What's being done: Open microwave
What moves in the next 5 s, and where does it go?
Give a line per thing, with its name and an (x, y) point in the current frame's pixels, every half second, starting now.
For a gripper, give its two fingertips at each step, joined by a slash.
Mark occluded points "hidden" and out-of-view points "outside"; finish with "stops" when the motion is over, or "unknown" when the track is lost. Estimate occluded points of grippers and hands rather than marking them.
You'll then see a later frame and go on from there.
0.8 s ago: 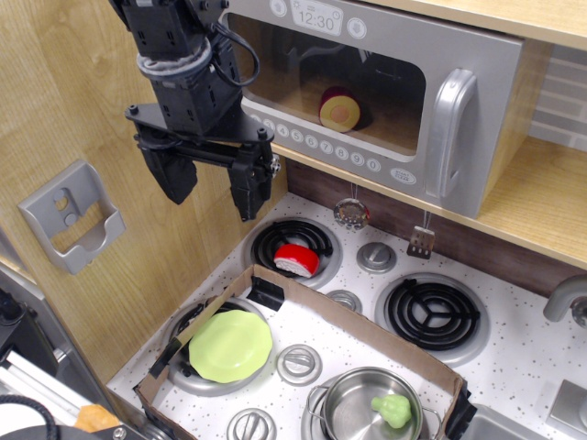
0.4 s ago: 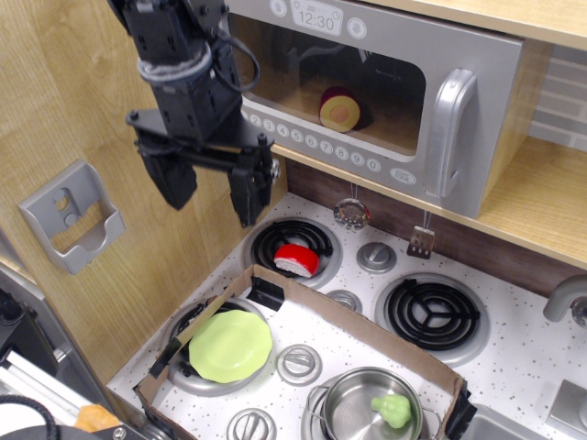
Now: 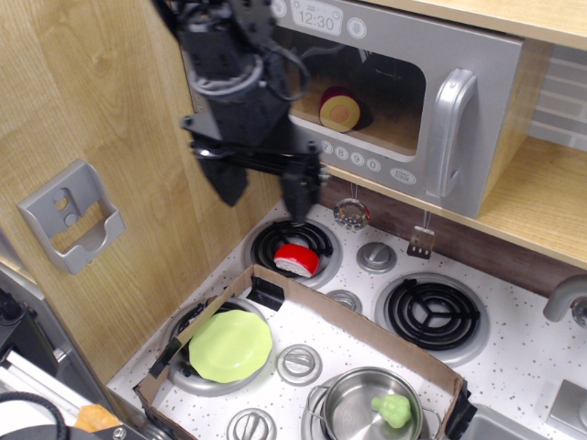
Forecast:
gray microwave door: (340, 92) (340, 92) (340, 92) (340, 92) (338, 93) (331, 102) (315, 116) (299, 129) (294, 133) (295, 132) (272, 142)
black robot gripper: (231, 204)/(299, 222) (307, 177)/(379, 197) (364, 162)/(435, 182) (398, 154)/(469, 176) (406, 163)/(451, 178) (372, 173)/(423, 191) (304, 198)/(382, 220) (341, 274)/(448, 300) (432, 293)/(546, 332) (438, 222)/(517, 268) (369, 216)/(440, 250)

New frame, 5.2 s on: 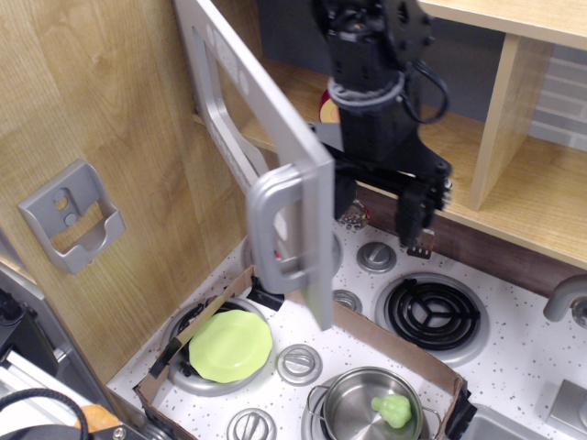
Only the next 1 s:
gray microwave door: (260, 148) (234, 155) (193, 164)
black robot gripper: (338, 219)/(407, 247) (281, 205)/(342, 231) (242, 210)/(298, 236)

